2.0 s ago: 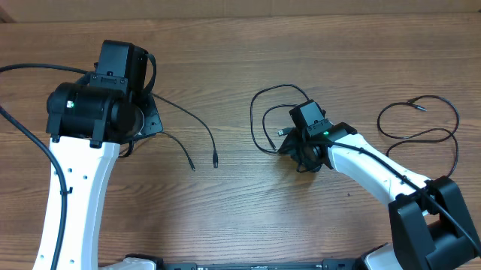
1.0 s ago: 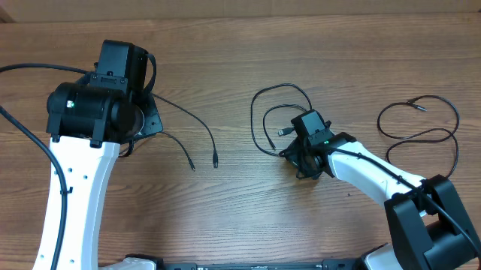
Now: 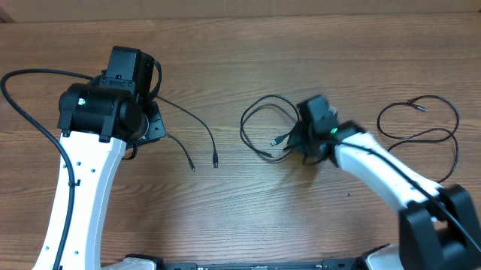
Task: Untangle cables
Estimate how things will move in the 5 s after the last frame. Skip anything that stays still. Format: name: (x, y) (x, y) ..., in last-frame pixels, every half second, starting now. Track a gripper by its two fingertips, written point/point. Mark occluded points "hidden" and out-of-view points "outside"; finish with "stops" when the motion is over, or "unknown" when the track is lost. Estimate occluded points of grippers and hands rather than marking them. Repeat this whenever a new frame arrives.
coiled black USB cable: (271, 128) (274, 128) (274, 128) (274, 128) (274, 128) (273, 129) (309, 113) (423, 100) (429, 117) (419, 127) (419, 127)
robot's left gripper: (134, 135)/(147, 132) (135, 132)/(148, 129) (135, 132)/(148, 128) (135, 132)/(148, 128) (135, 132)/(148, 128) (135, 132)/(148, 129) (135, 133)/(148, 129) (135, 132)/(149, 128) (134, 132)/(149, 128) (114, 146)/(140, 136) (115, 181)/(146, 154)
robot's right gripper: (300, 141)/(300, 141) (422, 64)/(422, 64) (327, 99)/(348, 106) (297, 130)/(314, 133) (293, 131)/(307, 135) (297, 137)/(298, 138) (344, 105)/(344, 105) (466, 74)/(466, 74) (430, 73)/(465, 92) (343, 77)/(377, 82) (335, 80)/(372, 82)

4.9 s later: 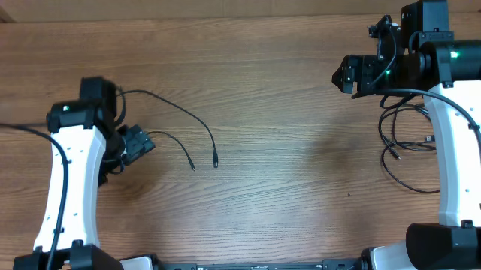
long thin black cable: (160, 127) (160, 127) (160, 127) (160, 127) (160, 126) (166, 121) (211, 109) (240, 124) (260, 151) stops
robot's left gripper: (109, 177)/(144, 153) (125, 169)/(140, 135) (126, 174)/(138, 142) (126, 163)/(136, 136) (125, 153)/(130, 141) (138, 129)/(138, 129) (241, 82)/(241, 82) (238, 95)/(252, 97) (181, 110)/(211, 108) (140, 126)/(172, 116) (131, 130)/(163, 117)
robot's right gripper: (335, 80)/(372, 82) (335, 81)/(372, 84) (335, 82)/(372, 84) (335, 83)/(372, 86) (336, 83)/(372, 86) (335, 83)/(372, 86) (336, 83)/(372, 86) (337, 83)/(374, 86) (319, 98)/(355, 102) (295, 157)/(328, 166) (257, 189)/(286, 173)

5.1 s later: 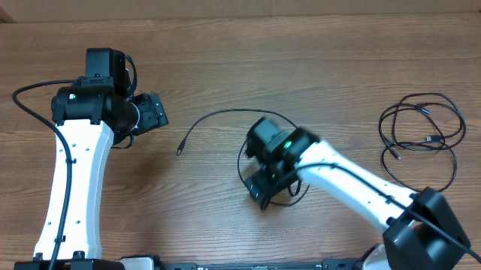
long thin black cable: (260, 151) (260, 151) (260, 151) (260, 150) (272, 139) (312, 114) (325, 124) stops
robot's left gripper: (132, 130)/(163, 117) (131, 131)/(163, 118) (131, 131)/(163, 118) (132, 132)/(163, 119) (132, 134)/(163, 120) (132, 135)/(163, 121) (131, 134)/(162, 121) (126, 130)/(163, 118) (159, 130)/(194, 132) (166, 141)/(192, 145) (172, 143)/(187, 145)
robot's right gripper: (255, 199)/(281, 179) (258, 214)/(277, 191) (265, 207)/(272, 198) (270, 205)/(271, 204) (287, 169)/(287, 169) (433, 76)/(433, 76) (473, 62)/(479, 67) (344, 81)/(365, 87) (351, 84)/(375, 91) stops

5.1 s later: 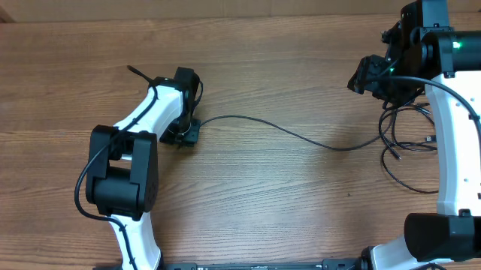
long thin black cable: (325, 124) (333, 118) (346, 109) (374, 119) (374, 125) (374, 126) (374, 126) (374, 126) (374, 126) (374, 125) (382, 122)
robot's left gripper: (173, 143)/(186, 145) (181, 148)/(181, 149) (253, 104)/(253, 104) (302, 115)/(319, 127) (227, 102)/(249, 104) (153, 117)/(181, 114) (136, 144)/(166, 139) (137, 162)/(167, 155) (138, 162)/(169, 155) (141, 162)/(171, 155) (143, 163)/(173, 156)
robot's right gripper: (351, 86)/(375, 94) (351, 87)/(375, 95) (378, 91)/(406, 101) (429, 95)/(456, 116) (397, 106)/(427, 124) (373, 132)/(398, 153) (353, 146)/(373, 165) (349, 152)/(366, 170) (354, 157)/(362, 166) (359, 164)/(359, 165) (379, 135)/(379, 135)

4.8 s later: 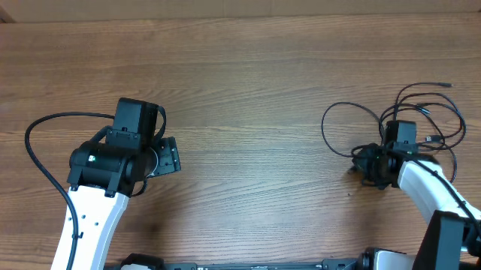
long thin black cable: (374, 125) (394, 117) (404, 119) (405, 125) stops
robot's left gripper: (143, 162)/(173, 156) (143, 162)/(173, 155) (143, 162)/(173, 155) (142, 148)/(176, 141) (136, 170)/(178, 163) (123, 186)/(164, 171) (118, 196)/(157, 178) stops
robot's right gripper: (361, 164)/(361, 164) (463, 101)/(463, 101) outside (424, 90)/(452, 112) (345, 124)/(384, 133) (343, 151)/(383, 161) (358, 153)/(400, 161) (358, 154)/(399, 162) (362, 129)/(407, 130) (353, 141)/(397, 133) (341, 150)/(381, 143)

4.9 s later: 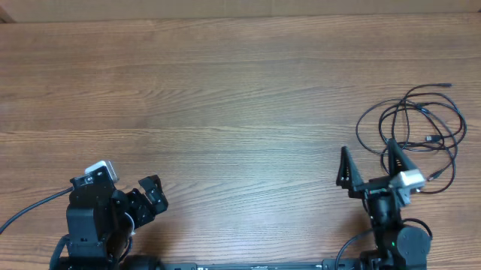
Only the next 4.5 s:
robot's left gripper: (119, 197)/(157, 178) (119, 198)/(157, 178) (119, 198)/(157, 178) (119, 198)/(157, 178) (121, 173)/(163, 166) (137, 153)/(179, 160) (132, 159)/(171, 158) stops
robot's right gripper: (345, 148)/(386, 140) (337, 154)/(374, 149) stops

